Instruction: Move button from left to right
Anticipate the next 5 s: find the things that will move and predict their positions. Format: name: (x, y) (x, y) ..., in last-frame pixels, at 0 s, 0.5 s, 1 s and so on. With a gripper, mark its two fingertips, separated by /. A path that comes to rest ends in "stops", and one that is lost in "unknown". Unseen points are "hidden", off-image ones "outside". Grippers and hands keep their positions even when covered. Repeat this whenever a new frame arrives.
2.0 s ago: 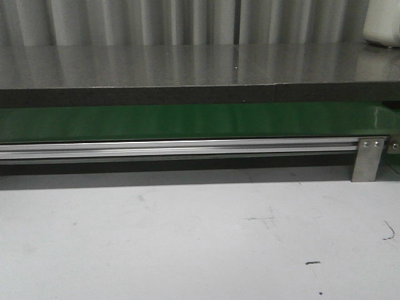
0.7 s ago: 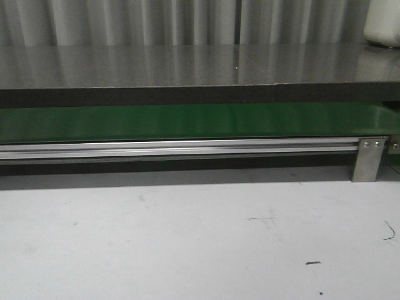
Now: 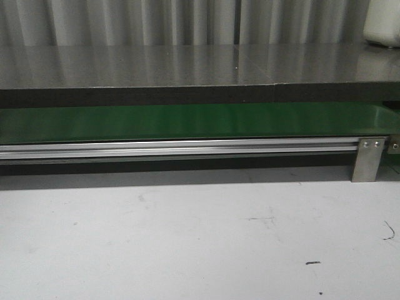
black push button with orange cap: hidden hidden (0, 111) (18, 114) (44, 114) (71, 114) (99, 113) (128, 113) (158, 112) (187, 111) (215, 111)

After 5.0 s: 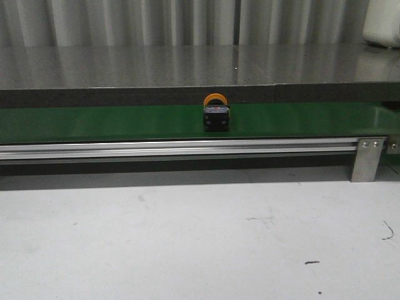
black push button with orange cap: (216, 111) (246, 110) (274, 109) (299, 109) (312, 108) (326, 108) hidden hidden hidden hidden hidden
right gripper: outside outside outside (356, 64)/(393, 67) (334, 93)/(365, 93) (313, 121)/(337, 120) outside outside outside outside outside

